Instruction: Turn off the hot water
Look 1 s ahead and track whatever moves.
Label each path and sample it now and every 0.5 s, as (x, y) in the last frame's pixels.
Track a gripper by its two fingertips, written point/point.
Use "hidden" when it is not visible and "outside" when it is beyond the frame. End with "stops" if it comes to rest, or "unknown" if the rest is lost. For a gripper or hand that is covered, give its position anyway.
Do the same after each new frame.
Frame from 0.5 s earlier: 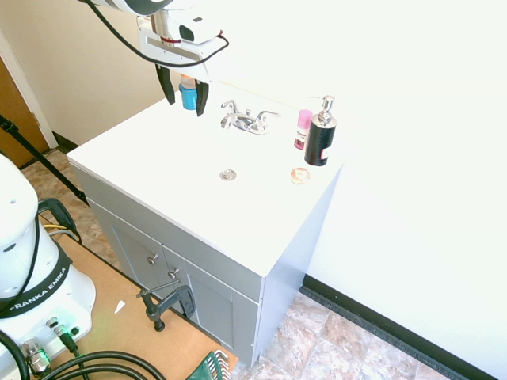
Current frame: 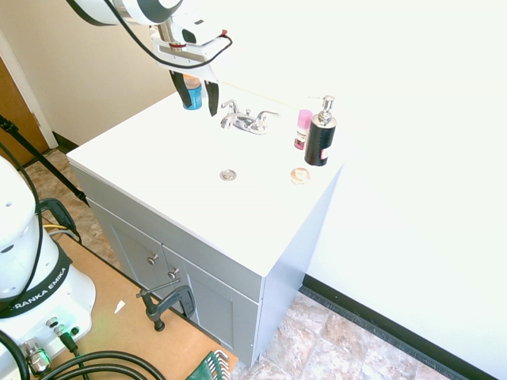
robot gripper with black fingers: (189, 107)/(213, 116) (219, 102)/(240, 106) (231, 105)/(250, 107)

